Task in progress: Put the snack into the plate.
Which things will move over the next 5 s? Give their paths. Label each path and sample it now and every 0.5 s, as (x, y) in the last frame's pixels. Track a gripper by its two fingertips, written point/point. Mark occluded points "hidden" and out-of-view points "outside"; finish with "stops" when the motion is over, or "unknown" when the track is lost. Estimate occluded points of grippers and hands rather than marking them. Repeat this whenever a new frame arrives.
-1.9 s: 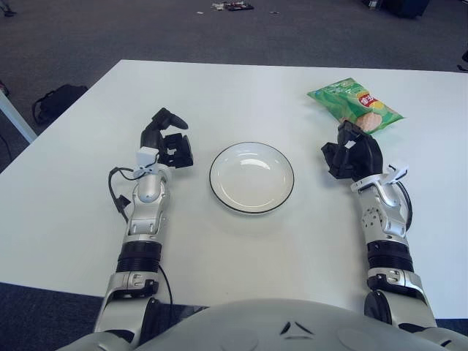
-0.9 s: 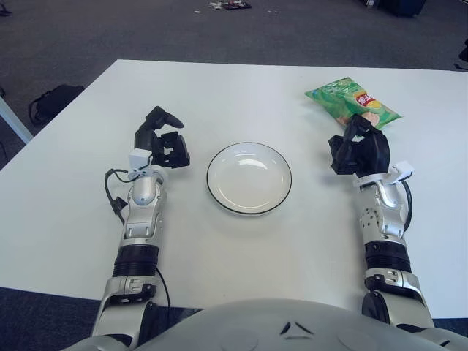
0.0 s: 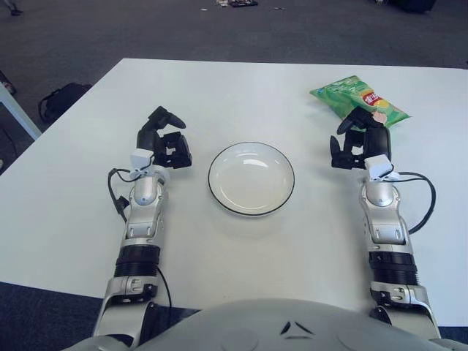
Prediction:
right gripper: (333, 137)/(338, 132) (337, 131)/(347, 124) (337, 119)/(349, 108) (344, 114)/(356, 99) (352, 107)/(366, 87) (357, 108)/(369, 80) (357, 109)/(367, 82) (357, 111)/(366, 83) (355, 111)/(363, 87) (350, 113)/(358, 90) (345, 112)/(353, 89)

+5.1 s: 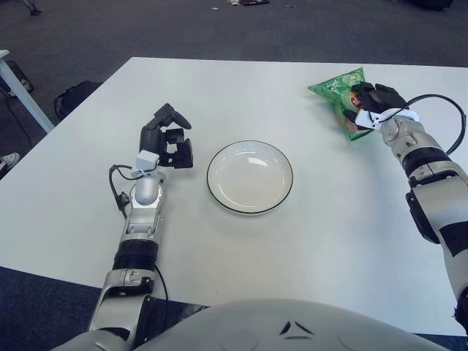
green chip bag: (351, 102) (350, 102) (350, 109) (349, 113) (349, 114) (349, 114) (349, 114) (349, 114) stops
right gripper: (344, 112)/(352, 88) (341, 114)/(348, 89) (348, 123)/(348, 95) (352, 130)/(346, 101) (350, 127)/(342, 97) (349, 111)/(345, 79) (341, 109)/(341, 79) (335, 110)/(337, 83) (332, 117)/(334, 90) (328, 124)/(331, 97) (327, 130)/(330, 103)

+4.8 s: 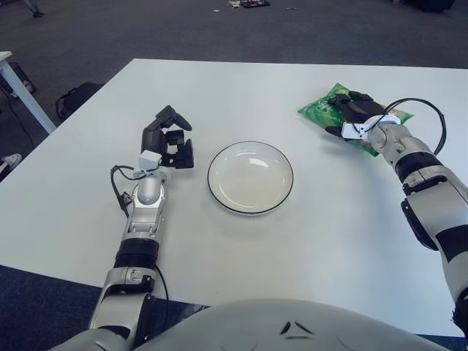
green chip bag: (352, 117) (354, 115) (355, 114) (356, 114) (356, 114) (356, 114) (359, 114) (361, 114) (361, 115) (361, 115) (352, 106)
right gripper: (326, 129)/(329, 102) (327, 132)/(332, 104) (331, 130)/(338, 102) (336, 127)/(345, 99) (340, 122)/(352, 94) (342, 120)/(356, 92) (344, 122)/(357, 96) (348, 122)/(358, 99) (353, 121)/(359, 99) (356, 120)/(359, 97) (347, 111)/(351, 87)

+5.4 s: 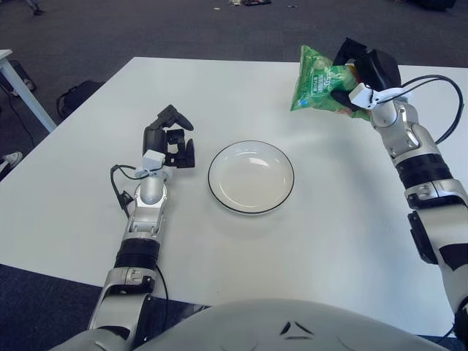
green chip bag: (334, 86) (320, 78) (283, 99) (261, 124) (258, 148) (262, 167) (263, 171) stops
right gripper: (331, 93)/(334, 66) (320, 87)/(319, 58) (287, 107)/(279, 77) (269, 130)/(255, 101) (270, 150)/(249, 125) (278, 168)/(246, 146) (288, 180)/(239, 151) (298, 192)/(233, 156) (317, 169)/(258, 123) (337, 146)/(283, 91) (347, 118)/(304, 62)

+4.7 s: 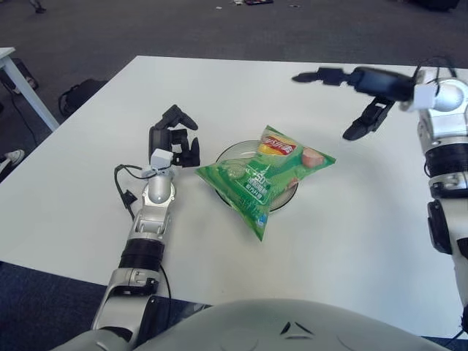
left gripper: (196, 138)/(197, 129) (195, 138)/(195, 129) (194, 137)/(195, 129) (191, 137)/(192, 128) (190, 136)/(190, 128) (187, 137)/(188, 128) (184, 137)/(185, 129) (183, 138)/(184, 130) (184, 137)/(186, 130) (187, 137)/(189, 130) (191, 135)/(194, 129)
right gripper: (344, 137)/(292, 78) (348, 105)/(312, 50) (339, 116)/(327, 75) (324, 120)/(325, 101) (319, 129)/(329, 118) (322, 141)/(329, 131) (325, 153)/(324, 146) (325, 158)/(322, 149) (331, 155)/(327, 146) (339, 139)/(330, 141) (340, 138)/(330, 142)

